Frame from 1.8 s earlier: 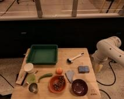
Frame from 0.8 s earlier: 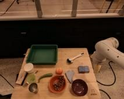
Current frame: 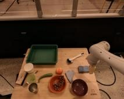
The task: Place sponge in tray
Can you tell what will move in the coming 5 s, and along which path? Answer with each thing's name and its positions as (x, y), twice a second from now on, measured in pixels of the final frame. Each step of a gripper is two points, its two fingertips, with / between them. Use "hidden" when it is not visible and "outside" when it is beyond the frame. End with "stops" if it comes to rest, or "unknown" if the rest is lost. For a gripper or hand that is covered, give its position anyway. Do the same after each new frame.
blue sponge: (84, 69) (84, 69) (84, 69) (84, 69) (84, 69) (84, 69) (84, 69) (84, 69) (84, 69) (83, 68) (82, 65)
robot's right gripper: (90, 74)/(86, 61) (89, 75)/(85, 62) (88, 75)/(85, 63) (87, 75)/(84, 63) (87, 76)/(84, 64) (86, 76)/(83, 65) (86, 76)/(83, 65) (86, 75)/(84, 66) (86, 75)/(84, 67) (85, 71)/(84, 68) (84, 66)/(83, 65)

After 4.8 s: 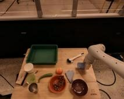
blue sponge: (83, 66) (79, 63) (76, 60) (73, 59) (70, 58) (68, 57) (67, 56) (65, 55) (64, 55) (62, 54) (60, 54)
robot's right gripper: (84, 67)/(84, 66) (81, 63)/(81, 62) (77, 61)/(77, 59) (73, 59)/(73, 58) (70, 58)/(70, 57) (69, 57)/(68, 56) (68, 56)/(67, 55) (66, 55)/(65, 54) (64, 54)/(63, 53) (62, 54)/(62, 53) (61, 54)/(60, 53)

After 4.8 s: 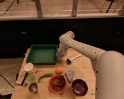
blue sponge: (61, 54) (59, 54) (58, 55) (56, 55) (55, 55) (54, 55) (52, 56) (51, 56) (49, 56) (49, 56) (48, 55)
robot's right gripper: (62, 54)/(61, 53) (60, 54)/(59, 53) (58, 54)/(57, 53) (57, 54)/(56, 53) (55, 54)/(55, 54) (54, 54)/(53, 54) (52, 55)/(51, 54) (51, 55)/(50, 54) (50, 55)/(49, 54) (49, 55)/(47, 54) (48, 55)/(46, 54)

